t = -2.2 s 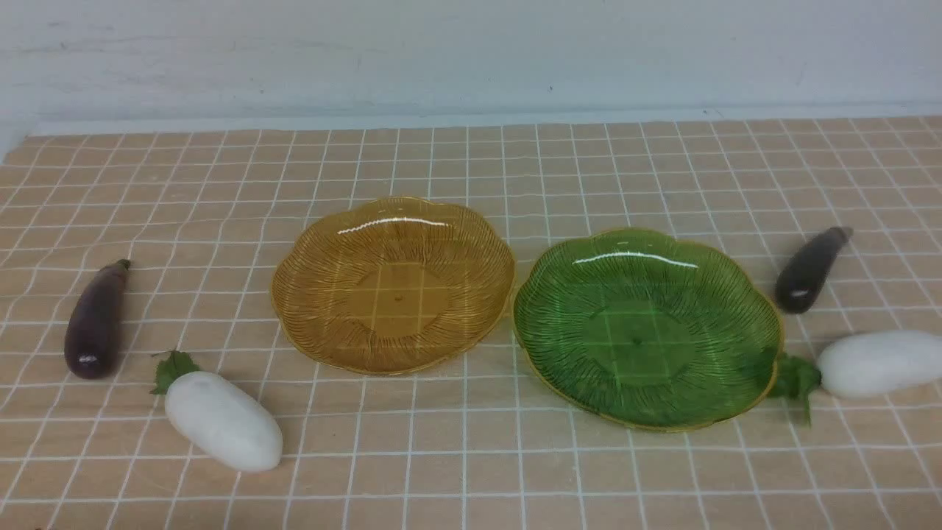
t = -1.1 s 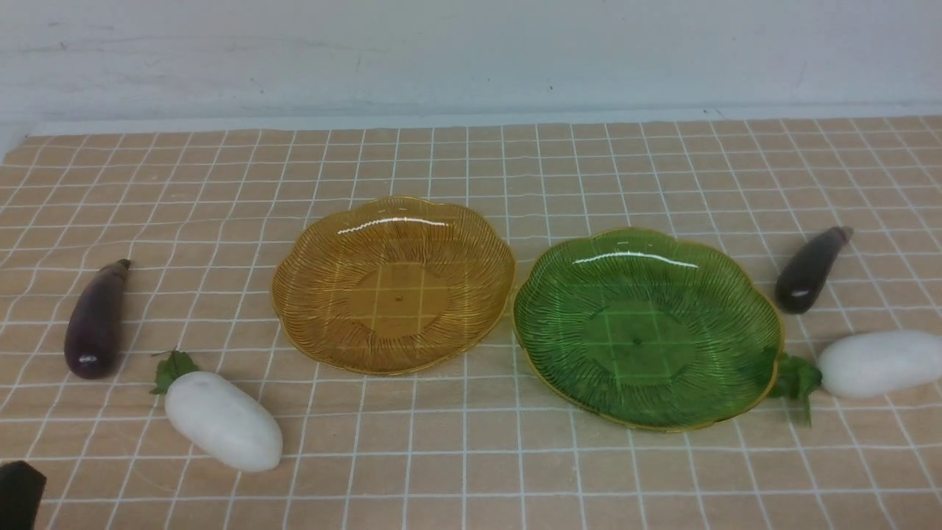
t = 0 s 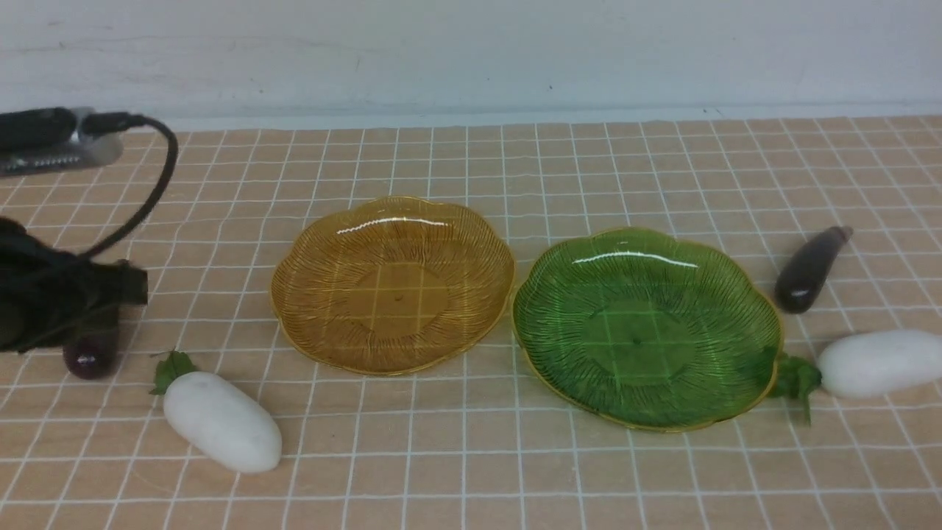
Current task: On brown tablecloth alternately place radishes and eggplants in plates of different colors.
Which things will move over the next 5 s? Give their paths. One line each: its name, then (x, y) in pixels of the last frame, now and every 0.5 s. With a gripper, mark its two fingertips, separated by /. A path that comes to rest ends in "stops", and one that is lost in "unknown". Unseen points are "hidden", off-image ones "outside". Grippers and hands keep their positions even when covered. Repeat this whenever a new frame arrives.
purple eggplant with green stem: (96, 319) (96, 319) (91, 321) (82, 324) (201, 223) (319, 254) (388, 297) (395, 300) (402, 307) (400, 305) (394, 298)
dark purple eggplant: (811, 269) (811, 269) (811, 269) (811, 269) (811, 269) (811, 269) (811, 269) (811, 269) (812, 270) (736, 220) (581, 173)
robot's left gripper: (103, 283)/(104, 283) (78, 263)/(102, 258) (43, 347)/(120, 332) (61, 345)/(99, 336) (209, 224)/(240, 215) (361, 285)/(398, 287) (339, 309)/(376, 315) (345, 221)/(345, 221) (286, 241)/(286, 241) (278, 239)/(278, 239) (278, 239)/(278, 239)
robot's right gripper: outside outside outside outside outside outside outside (894, 217)/(908, 222) (769, 253)/(828, 280) (750, 148)/(783, 158) (425, 227)/(455, 234)

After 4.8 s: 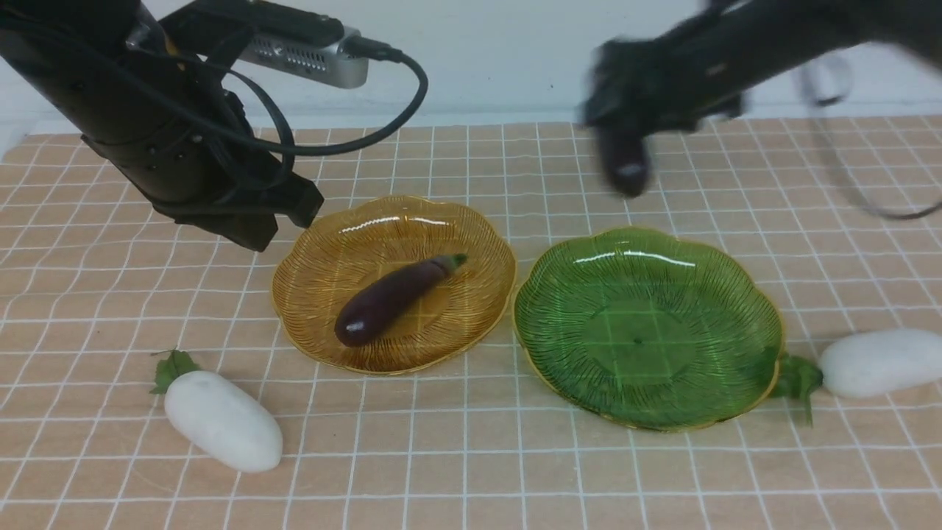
dark purple eggplant: (620, 143) (524, 219) (448, 279) stops
white radish with long leaves: (870, 365) (870, 365) (870, 365) (870, 365) (870, 365) (871, 363) (877, 351) (763, 224) (650, 284) (624, 310) (623, 311)
robot's left gripper: (278, 239)/(278, 239) (281, 239)/(281, 239) (280, 236)/(280, 236) (245, 262)/(245, 262) (225, 362)/(225, 362) (239, 357)/(239, 357) (238, 358)/(238, 358) (235, 372)/(235, 372) (185, 372)/(185, 372) (181, 327)/(204, 323) (190, 432)/(265, 406)
robot's right gripper: (483, 187)/(513, 194) (416, 255)/(454, 267) (504, 203)/(549, 216) (830, 228)/(847, 229) (914, 314)/outside (870, 318)/outside (832, 359)/(907, 405) (734, 169)/(788, 188) (600, 261)/(666, 267) (811, 322)/(865, 318) outside

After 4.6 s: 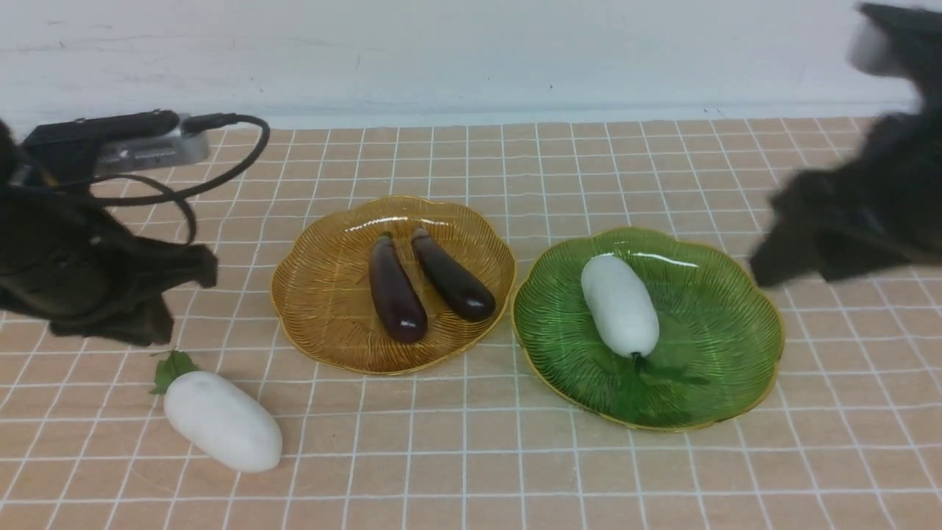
white radish with short leaves: (219, 417) (212, 423) (205, 430) (347, 391) (490, 353) (576, 331) stops
robot's left gripper: (185, 347)/(227, 336) (195, 439)/(260, 416) (349, 254)/(399, 248) (579, 300)/(626, 297) (567, 307)/(632, 301) (559, 218)/(565, 219) (328, 150)/(328, 150) outside outside outside (34, 447)/(34, 448)
robot's right gripper: (891, 352)/outside outside outside outside outside outside outside outside outside outside outside

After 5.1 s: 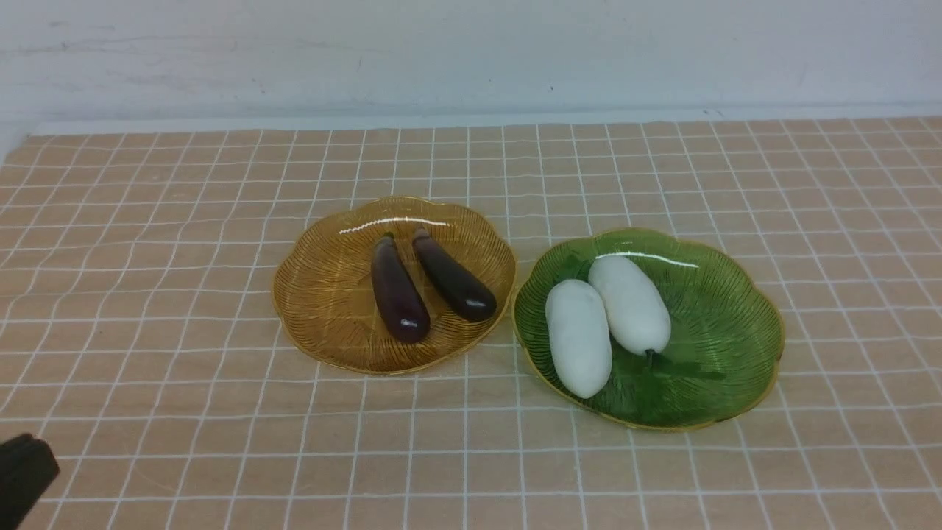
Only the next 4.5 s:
robot's left gripper: (45, 465)/(45, 465) outside outside stops

